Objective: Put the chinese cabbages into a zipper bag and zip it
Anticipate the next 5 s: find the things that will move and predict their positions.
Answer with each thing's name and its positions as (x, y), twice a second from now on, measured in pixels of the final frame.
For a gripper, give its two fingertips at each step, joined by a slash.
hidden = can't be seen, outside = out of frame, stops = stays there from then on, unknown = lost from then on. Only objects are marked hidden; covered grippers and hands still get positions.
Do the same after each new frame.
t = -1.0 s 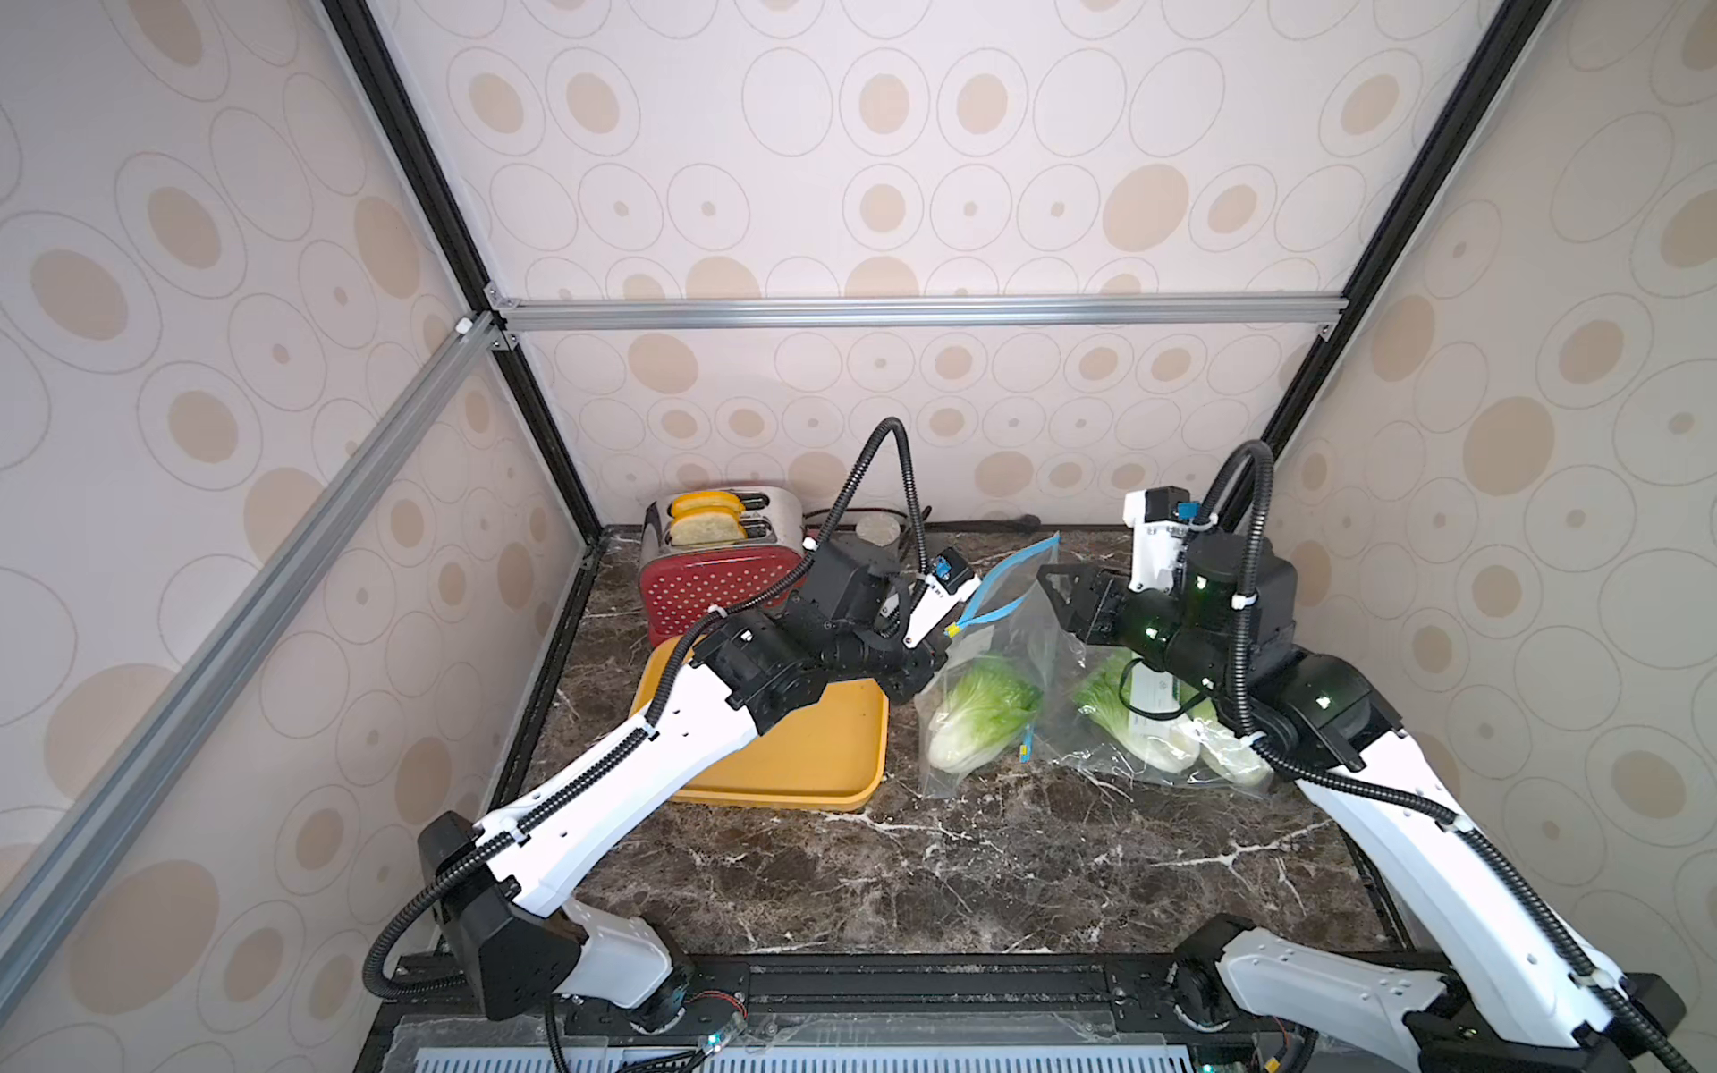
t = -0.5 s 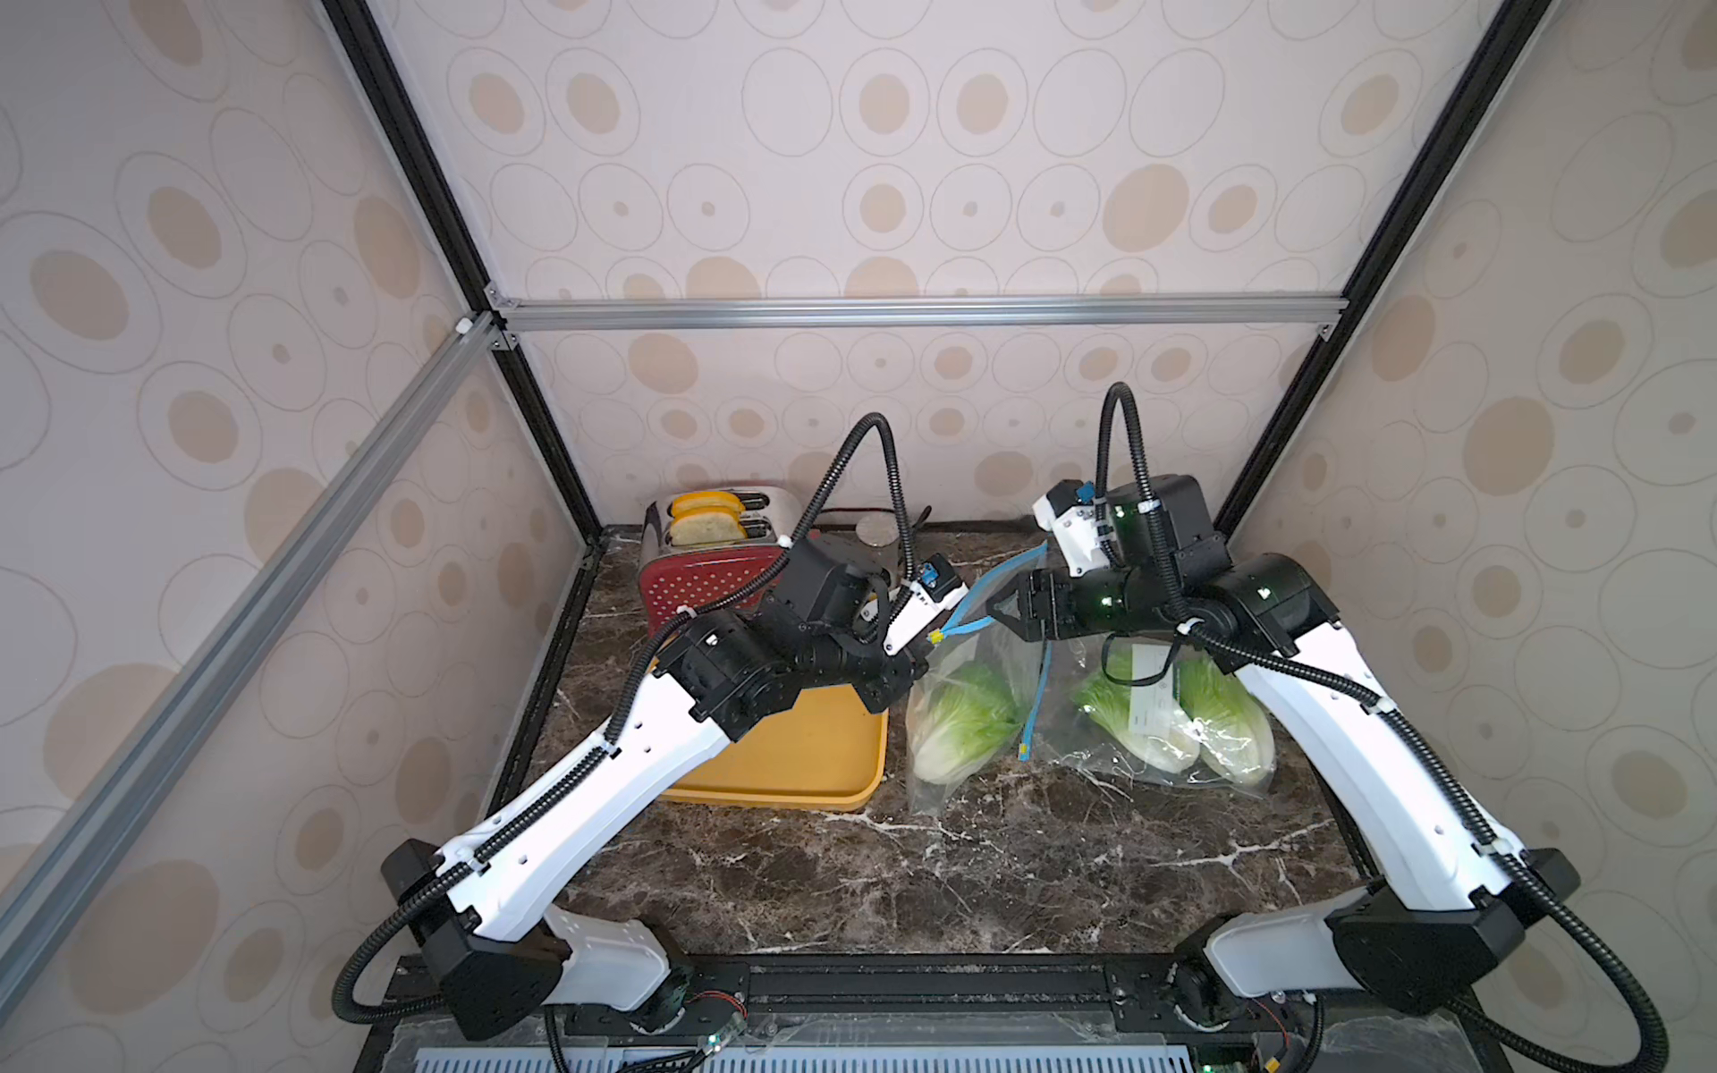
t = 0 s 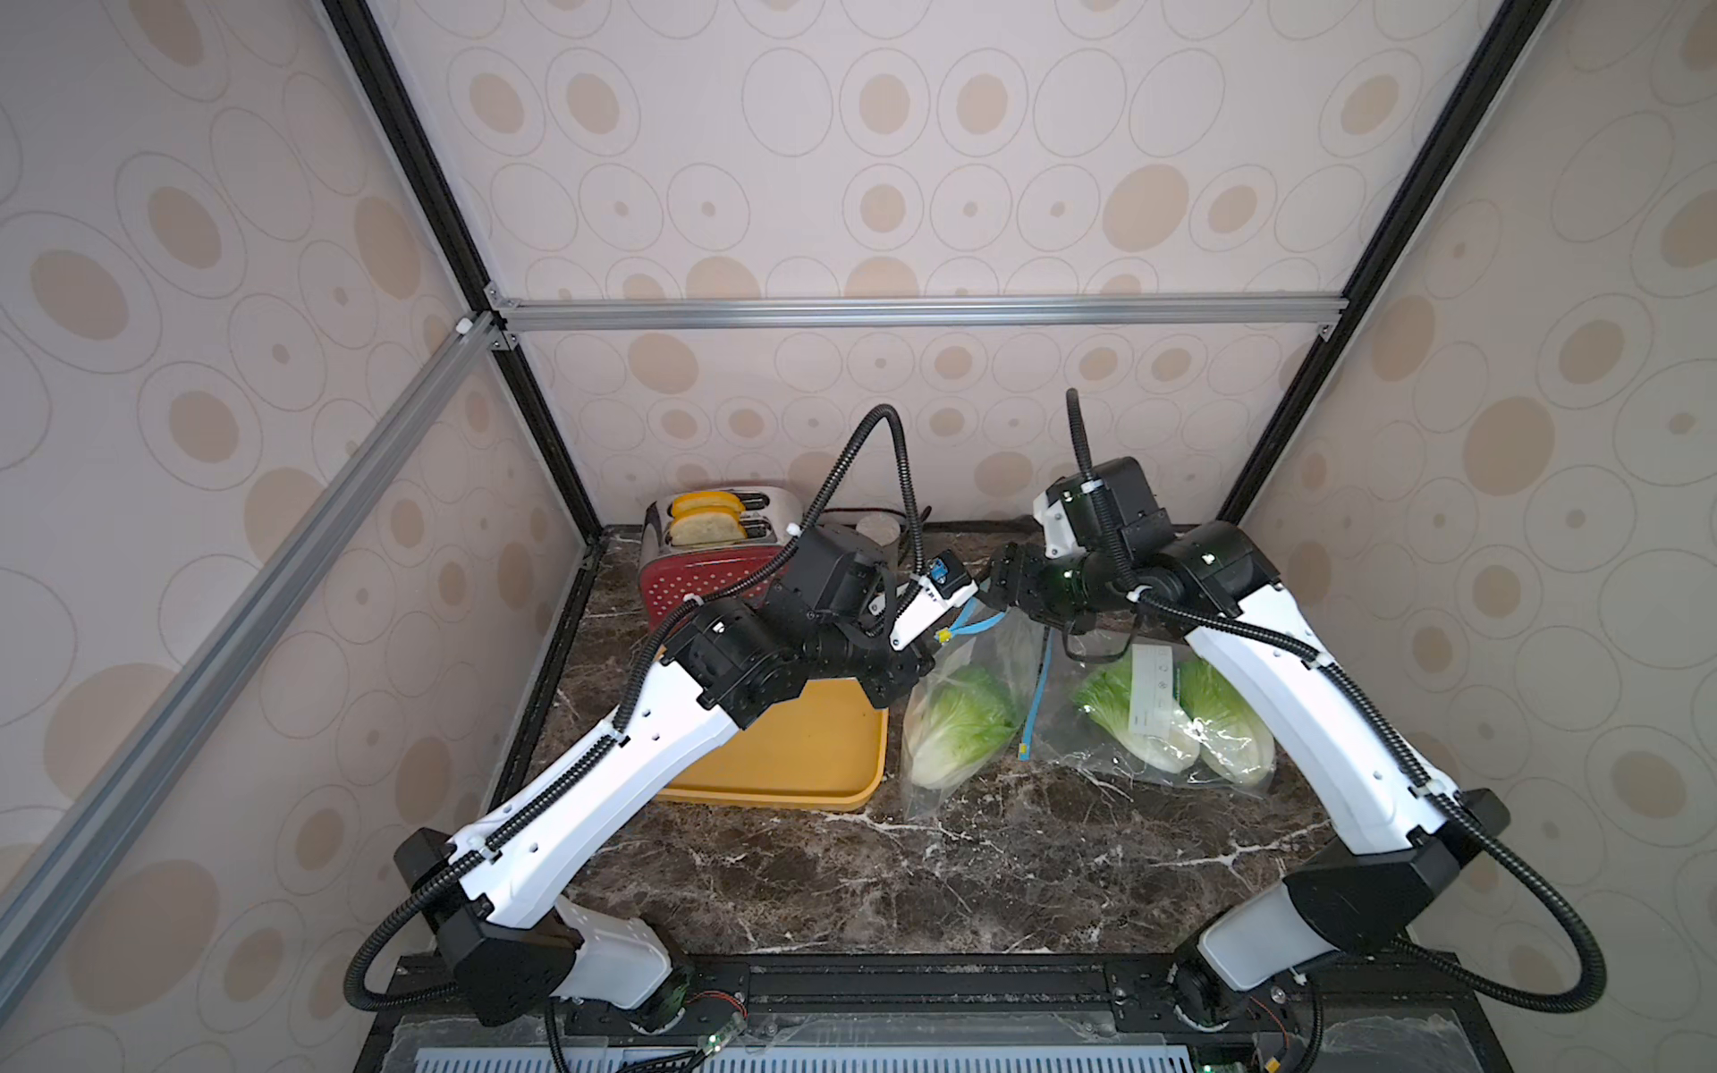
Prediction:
clear zipper bag with one cabbage: (971, 689) (966, 692) (966, 692) (966, 692) (962, 702) (945, 715) (926, 719) (934, 723) (928, 707) (928, 696) (928, 685)
robot's left gripper: (937, 646)/(938, 648) (928, 639)/(943, 660) (938, 654)/(965, 684) (943, 681)/(944, 683) (943, 647)/(944, 649) (929, 620)/(930, 622) (913, 651)/(914, 653) (913, 650)/(914, 652) (911, 641)/(912, 643) (907, 619)/(908, 620) (887, 587)/(888, 589)
robot's right gripper: (973, 588)/(1023, 605) (995, 615)/(997, 615) (998, 610)/(1000, 611) (1000, 598)/(1008, 604) (979, 583)/(1006, 573) (991, 632)/(996, 586) (934, 635)/(924, 583) (928, 632)/(916, 602) (919, 624)/(916, 617) (953, 620)/(951, 614) (1046, 616)/(1046, 611)

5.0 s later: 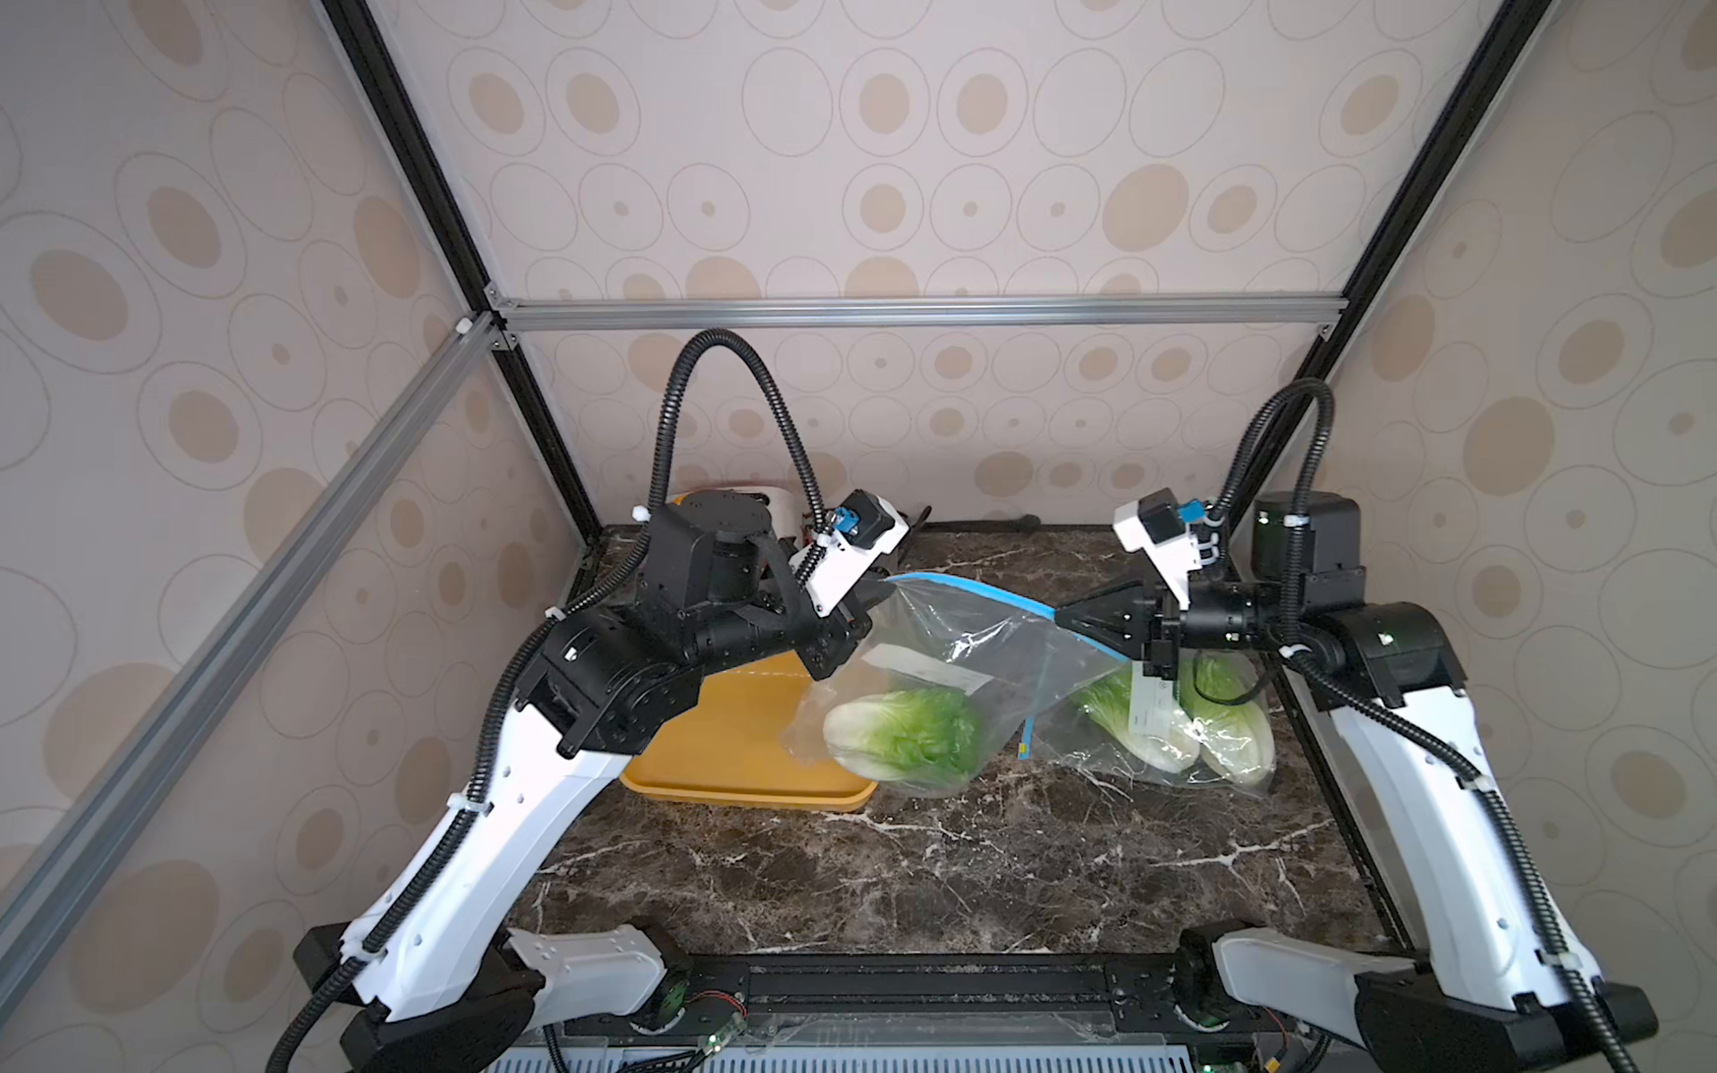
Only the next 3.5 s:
clear zipper bag with one cabbage: (928, 684) (969, 630) (961, 621) (968, 618) (1033, 638) (1044, 643) (1033, 641) (1023, 636)
clear zipper bag with two cabbages: (1156, 711) (1156, 711) (1156, 714) (1156, 716) (1156, 716) (1154, 713) (1140, 697) (1125, 687)
robot's left gripper: (886, 583)/(887, 585) (894, 543)/(895, 544) (926, 495)/(928, 496) (930, 518)/(931, 518) (875, 523)/(943, 541) (573, 687)/(650, 664) (614, 694)/(681, 680) (623, 683)/(691, 671)
robot's right gripper: (1057, 614)/(1058, 609) (1134, 589)/(1136, 586) (1123, 599)/(1125, 598) (1083, 632)/(1085, 634) (1155, 645)/(1163, 651) (1190, 653)/(1264, 685) (1144, 675)/(1212, 692) (1105, 663)/(1169, 667)

